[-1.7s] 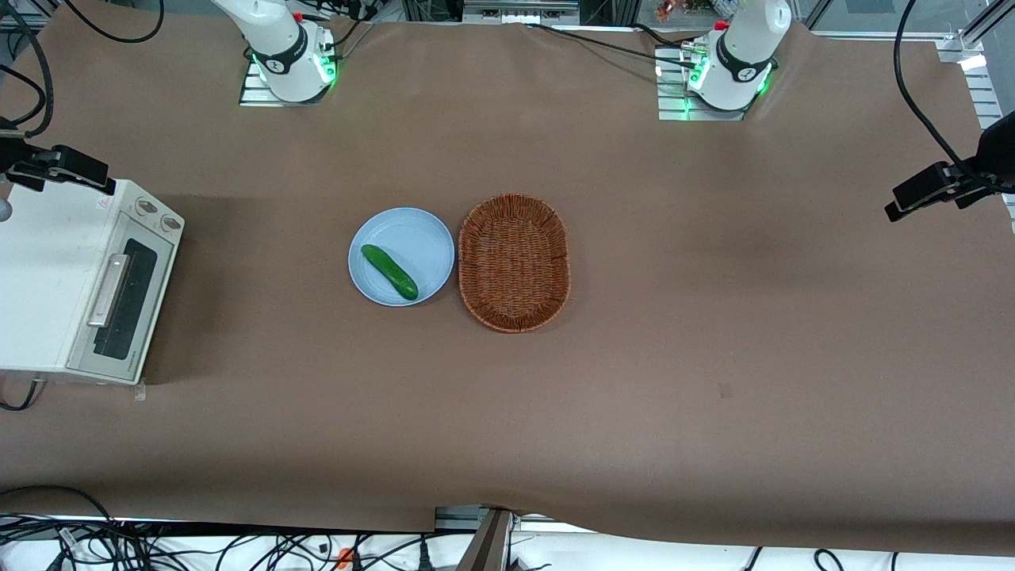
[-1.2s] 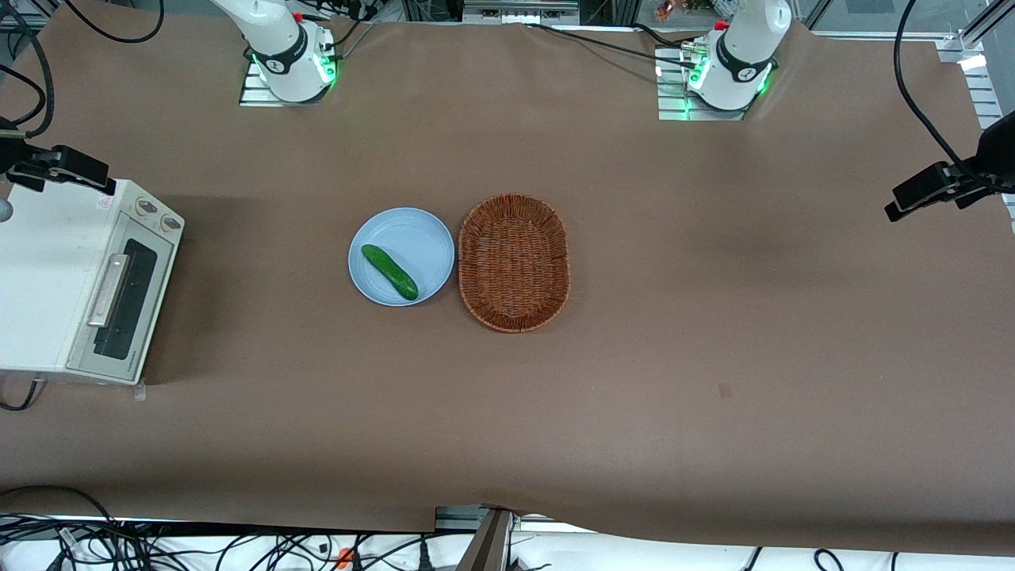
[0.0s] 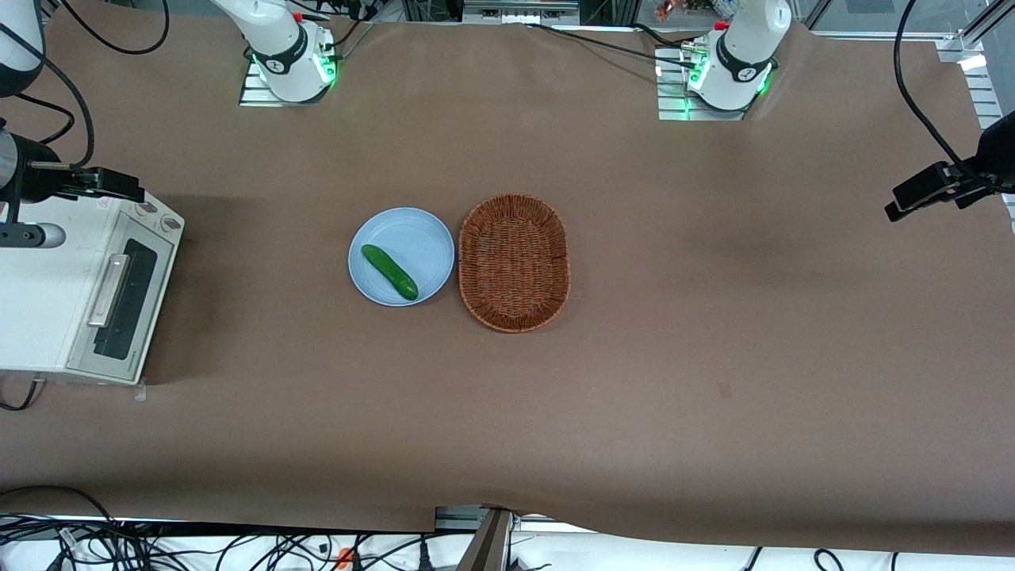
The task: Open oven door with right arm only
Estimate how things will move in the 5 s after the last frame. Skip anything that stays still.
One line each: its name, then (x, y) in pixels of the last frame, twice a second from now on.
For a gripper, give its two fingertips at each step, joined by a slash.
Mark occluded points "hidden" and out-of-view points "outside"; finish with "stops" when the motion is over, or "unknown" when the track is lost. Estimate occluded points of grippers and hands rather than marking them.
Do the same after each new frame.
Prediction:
gripper: (80, 194)/(140, 196) (100, 205)/(157, 206) (127, 217)/(168, 217) (175, 241)/(176, 241) (161, 263)/(161, 263) (131, 275)/(131, 275) (103, 280)/(103, 279) (107, 282)/(107, 282) (106, 283)/(106, 283) (109, 284)/(109, 284) (120, 286)/(120, 285)

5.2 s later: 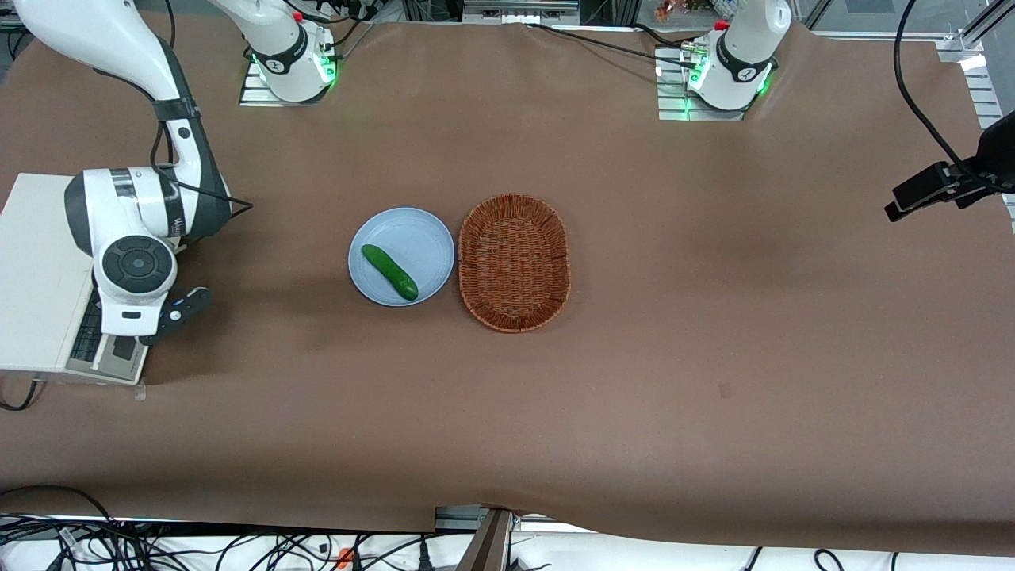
oven door with glass window: (135, 298) (153, 300) (176, 304) (188, 309) (195, 314) stops
gripper: (134, 288)/(134, 288) (174, 296)/(174, 296) (215, 308)/(216, 308) (236, 315)/(236, 314) (242, 307)/(243, 307) (253, 294)/(253, 294) (220, 299)/(242, 297) (148, 291)/(199, 285) (77, 262)/(136, 258) (54, 232)/(113, 229) (48, 221)/(110, 217)

